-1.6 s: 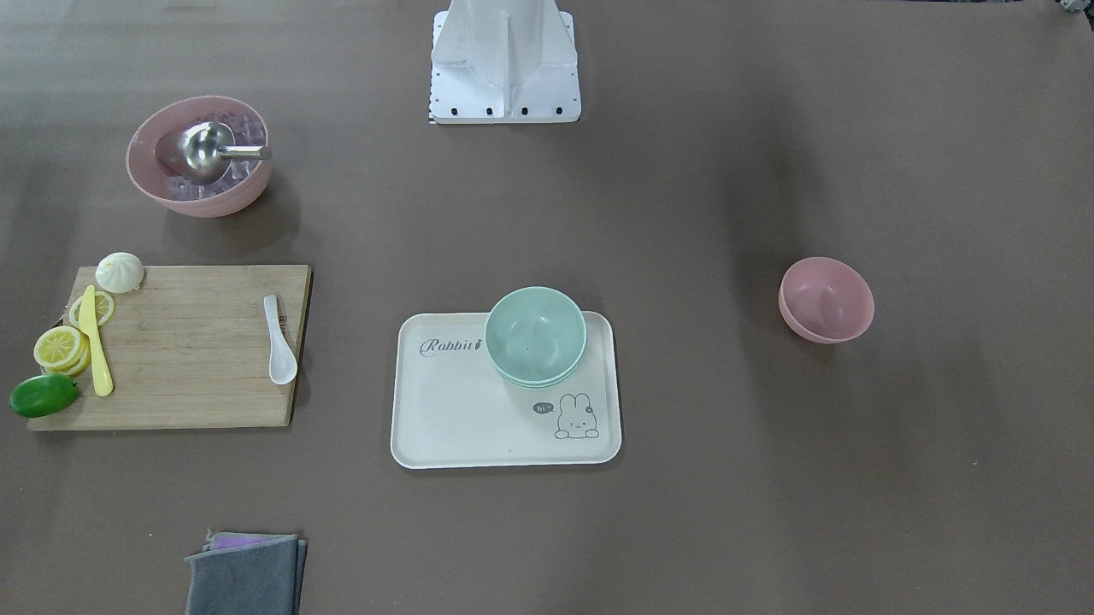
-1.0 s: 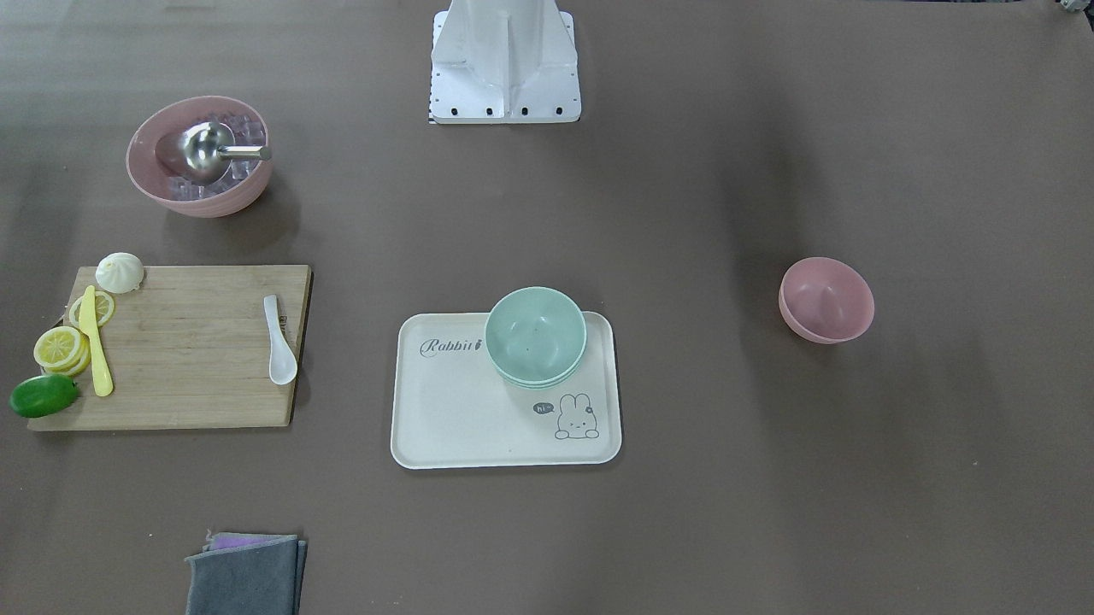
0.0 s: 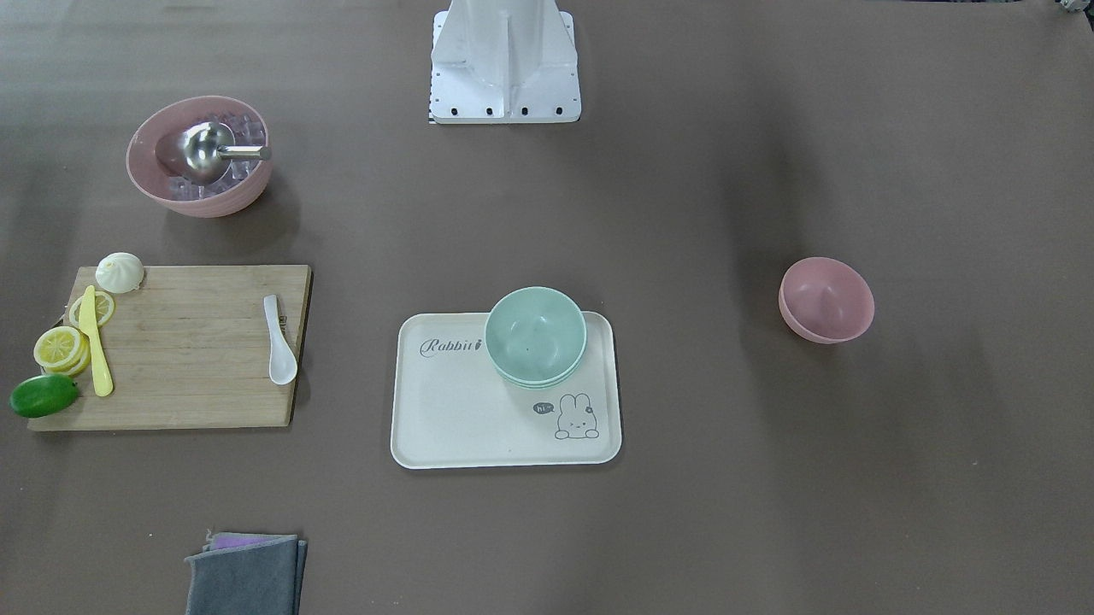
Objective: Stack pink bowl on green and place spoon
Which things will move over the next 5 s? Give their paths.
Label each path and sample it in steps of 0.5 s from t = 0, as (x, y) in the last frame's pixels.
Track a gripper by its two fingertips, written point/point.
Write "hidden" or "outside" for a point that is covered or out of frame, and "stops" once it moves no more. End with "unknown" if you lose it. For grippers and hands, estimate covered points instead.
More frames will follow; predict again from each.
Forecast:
robot's left gripper: outside outside outside outside outside outside outside outside outside outside outside/(1082, 259)

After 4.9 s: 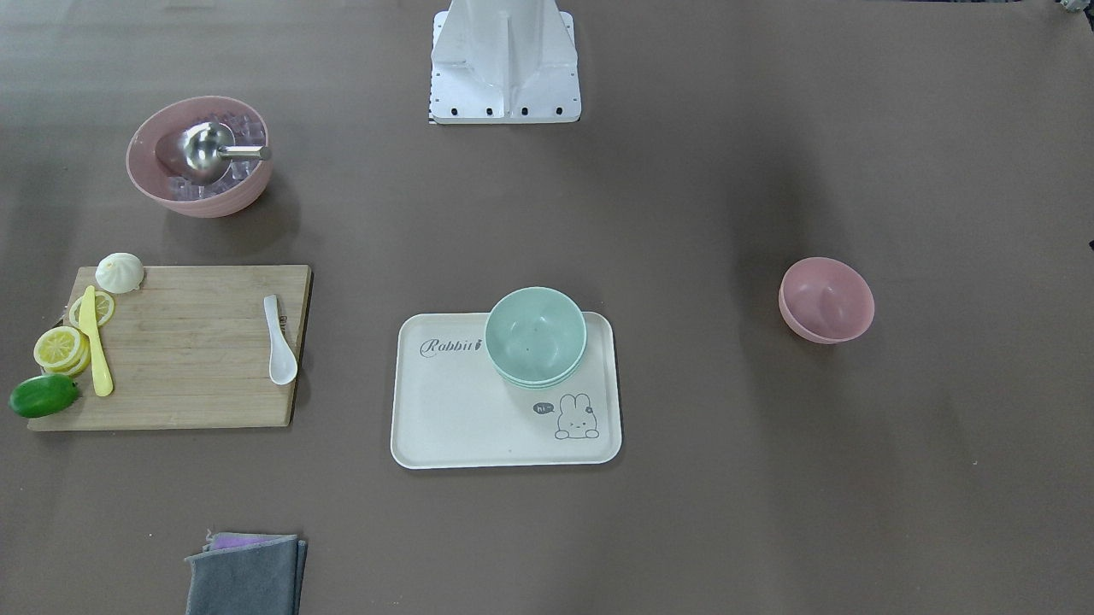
small pink bowl: (826, 301) (826, 301) (826, 301) (826, 301) (826, 301) (810, 298) (793, 295) (775, 293) (737, 299) (697, 308) (671, 312)
robot's left gripper: outside (1029, 298)/(972, 291) (910, 300)/(857, 294) (886, 305)/(836, 300) (872, 302)/(836, 298) (853, 290)/(851, 290) (847, 281)/(845, 281) (813, 289)/(811, 289) (758, 294)/(756, 294) (716, 307)/(713, 307) (709, 308)/(707, 308)
robot's right gripper: outside outside outside outside outside outside outside (44, 247)/outside (189, 276)/(113, 298) (263, 299)/(195, 320) (293, 313)/(234, 330)

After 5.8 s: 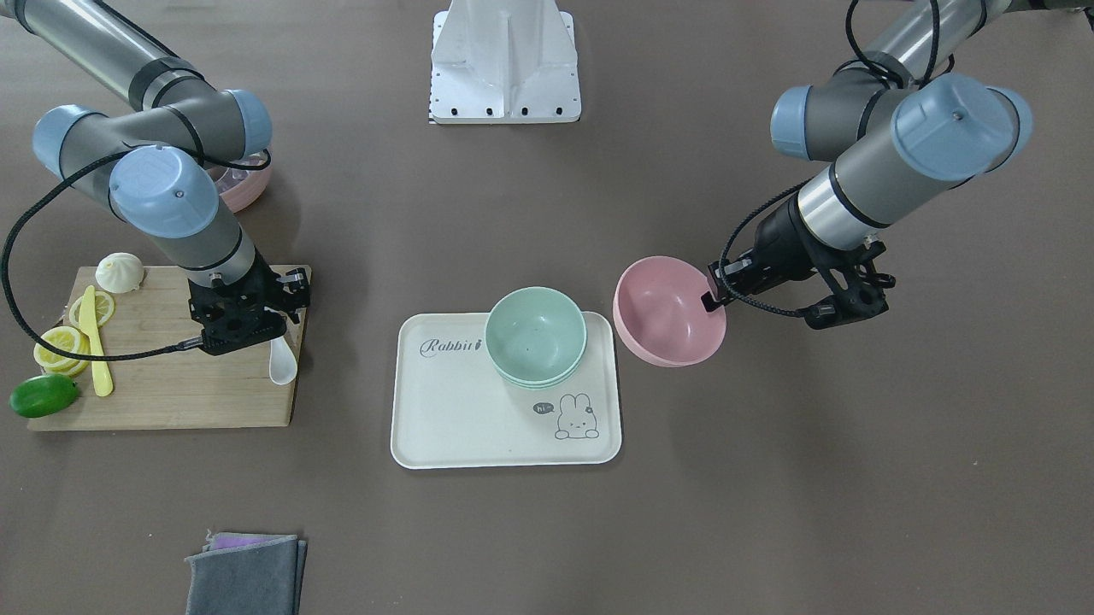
small pink bowl: (668, 311) (668, 311) (667, 310) (632, 304) (570, 308) (537, 311) (529, 313) (531, 324) stops
white spoon: (279, 343) (279, 343) (280, 343) (260, 351) (241, 358) (235, 361) (236, 362) (238, 360) (273, 350) (378, 321) (484, 292)
robot's left gripper: (707, 307)/(705, 307) (707, 306)/(705, 307) (706, 305)/(704, 306) (677, 300)/(675, 300) (603, 311)/(601, 311) (579, 310)/(576, 310) (570, 314)/(568, 314) (573, 319)/(562, 319) (611, 322)/(558, 320) (707, 339)/(648, 338) (775, 351)/(718, 351)
robot's right gripper: (301, 326)/(259, 337) (296, 329)/(265, 337) (286, 332)/(275, 335) (273, 336)/(260, 339) (250, 339)/(237, 343) (249, 342)/(236, 346) (249, 342)/(236, 346) (249, 342)/(236, 346) (264, 336)/(251, 339) (394, 299)/(382, 302) (506, 273)/(494, 275)

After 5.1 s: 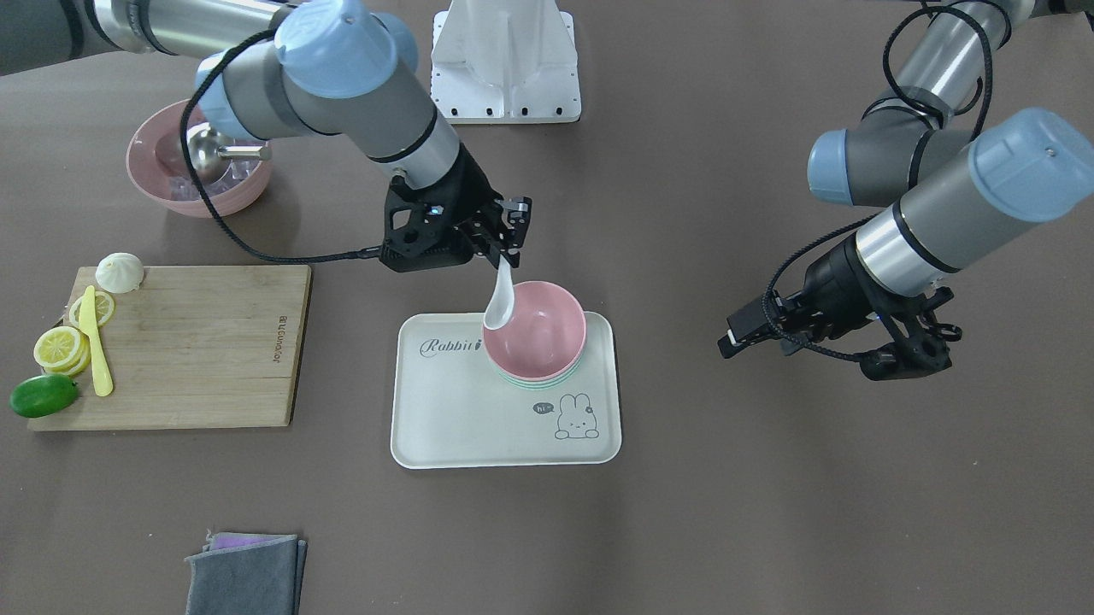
white spoon: (501, 287) (512, 298) (523, 309) stops
robot's left gripper: (778, 352)/(722, 352) (787, 354)/(732, 357) (789, 357)/(735, 360) (809, 364)/(755, 367) (1024, 380)/(969, 389) outside outside outside outside stops
robot's right gripper: (522, 276)/(510, 277) (569, 300)/(557, 300) (573, 302)/(549, 301) (557, 311)/(489, 307) (308, 343)/(227, 344) (5, 316)/outside outside outside stops

